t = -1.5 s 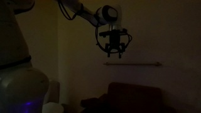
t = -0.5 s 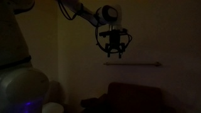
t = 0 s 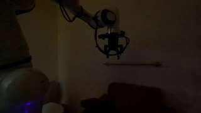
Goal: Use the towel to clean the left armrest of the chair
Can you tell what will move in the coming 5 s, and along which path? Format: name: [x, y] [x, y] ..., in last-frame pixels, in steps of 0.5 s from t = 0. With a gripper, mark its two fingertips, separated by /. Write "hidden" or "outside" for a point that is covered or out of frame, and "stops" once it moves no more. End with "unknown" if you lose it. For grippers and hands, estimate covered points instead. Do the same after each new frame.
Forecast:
gripper: [118, 59]/[109, 58] [111, 66]/[103, 65] [98, 70]/[92, 67] [97, 71]/[90, 68] [85, 84]/[79, 81] [89, 96]/[82, 95] [90, 97]/[83, 95] [92, 99]/[84, 98] [91, 105]/[84, 104] [89, 107]/[85, 106] [90, 104]/[88, 104]

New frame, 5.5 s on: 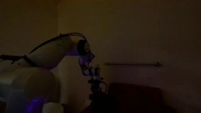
dark towel: [102, 101] [101, 103] [100, 104] [95, 106] [88, 109] [87, 109] [94, 102] [99, 102] [102, 103] [103, 104] [96, 106]
gripper: [96, 97]/[95, 97] [97, 101]/[96, 101] [96, 102]/[95, 101] [89, 105]/[88, 104] [81, 110]/[80, 109] [82, 109]/[81, 108] [90, 98]/[89, 98] [94, 100]/[93, 99] [99, 100]/[98, 100] [98, 101]/[97, 101] [91, 105]/[90, 105]

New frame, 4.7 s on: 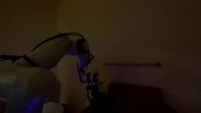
dark towel: [102, 104] [93, 107] [95, 104] [97, 100] [99, 96] [104, 97] [103, 101] [98, 104] [86, 108] [84, 107] [97, 97]
gripper: [97, 102]/[96, 101] [88, 108]/[87, 107] outside/[83, 112] [84, 111]/[83, 111] [96, 90]/[95, 90] [98, 92]/[97, 92] [94, 101]/[93, 100] [92, 102]/[90, 102] [82, 108]/[81, 107] [78, 107]/[77, 107] [95, 90]/[94, 90]

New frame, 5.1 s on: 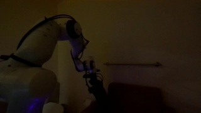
dark towel: [99, 95] [100, 97] [96, 104] [87, 108] [80, 110] [87, 103] [92, 100] [97, 100] [94, 103] [80, 111] [74, 109]
gripper: [96, 89]/[95, 89] [92, 91]/[91, 91] [86, 100]/[85, 99] [81, 107]/[80, 106] [75, 105]/[74, 104] [80, 96]/[79, 96] [97, 87]/[95, 87] [99, 89]/[98, 89] [88, 98]/[87, 97] [76, 109]/[76, 108] [72, 106]/[71, 104]

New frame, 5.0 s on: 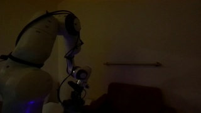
dark towel: [74, 109] [86, 100] [99, 97] [105, 96] [96, 102] [83, 110] [80, 109] [92, 99] [102, 93] [93, 101] [85, 109]
gripper: [72, 106]/[71, 104] [83, 93]/[82, 92] [99, 86]/[98, 85] [100, 87]/[99, 87] [89, 96]/[88, 95] [77, 107]/[76, 106] [72, 108]/[72, 107] [89, 92]/[88, 91] [98, 83]/[97, 83] [88, 98]/[86, 98] [80, 110]/[79, 109]

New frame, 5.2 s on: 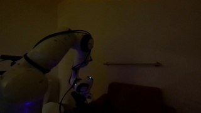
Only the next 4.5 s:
dark towel: [81, 112] [78, 111] [83, 102] [97, 96] [95, 102] [94, 106] [94, 107] stops
gripper: [77, 112]/[76, 111] [75, 110]/[74, 108] [80, 96]/[79, 95] [92, 87]/[91, 87] [90, 97]/[89, 96] [89, 105]/[89, 104] [89, 105]/[86, 102] [92, 102]/[87, 97] [96, 91]/[89, 88] [92, 89]/[86, 88]

